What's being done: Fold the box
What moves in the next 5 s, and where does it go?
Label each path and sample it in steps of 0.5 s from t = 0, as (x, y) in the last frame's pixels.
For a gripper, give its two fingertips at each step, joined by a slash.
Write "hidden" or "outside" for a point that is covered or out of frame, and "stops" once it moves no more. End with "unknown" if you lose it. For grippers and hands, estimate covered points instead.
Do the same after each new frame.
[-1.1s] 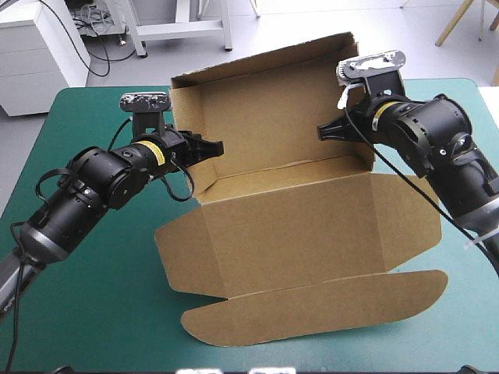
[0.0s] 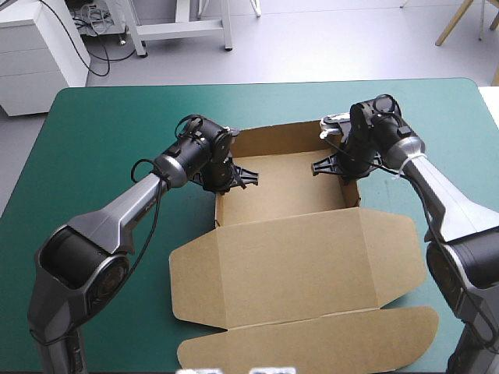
brown cardboard box: (298, 254) (297, 256) (288, 259) (282, 260) (281, 260) (281, 260) (281, 260) (281, 260) (281, 260) (280, 261) (303, 249)
left gripper: (218, 192)/(224, 192) (217, 196)/(223, 196) (213, 195)/(219, 195) (206, 193)/(222, 193) (197, 180)/(229, 182) (185, 140)/(224, 142) (156, 105)/(201, 106) (136, 151)/(164, 173) (119, 216)/(131, 252) (112, 232)/(120, 273) (108, 236)/(116, 279)
right gripper: (345, 183)/(352, 182) (343, 187)/(349, 186) (340, 192)/(347, 192) (329, 195)/(349, 193) (319, 188)/(356, 184) (330, 167)/(372, 163) (346, 161)/(388, 156) (333, 167)/(376, 162) (321, 180)/(361, 175) (326, 188)/(350, 183) (354, 176)/(366, 172)

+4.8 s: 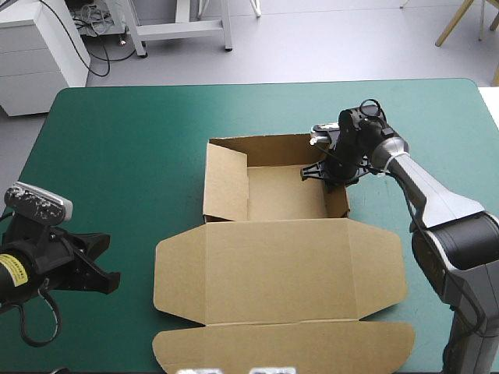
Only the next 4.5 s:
brown cardboard box: (279, 262) (330, 235) (421, 214) (441, 218) (446, 217) stops
left gripper: (108, 236)/(116, 279) (108, 236)/(116, 279) (108, 236)/(116, 279) (108, 236)/(116, 279) (104, 234)/(113, 276) (103, 233)/(112, 275) (90, 238)/(100, 282) (95, 261)/(106, 313) (104, 268)/(117, 328) (71, 271)/(99, 331)
right gripper: (330, 192)/(344, 187) (382, 158)/(391, 156) outside outside (494, 139)/(497, 150) (469, 142)/(497, 153) (412, 164)/(453, 160) (402, 236)/(426, 194) (408, 300)/(434, 242) (412, 319)/(442, 260)

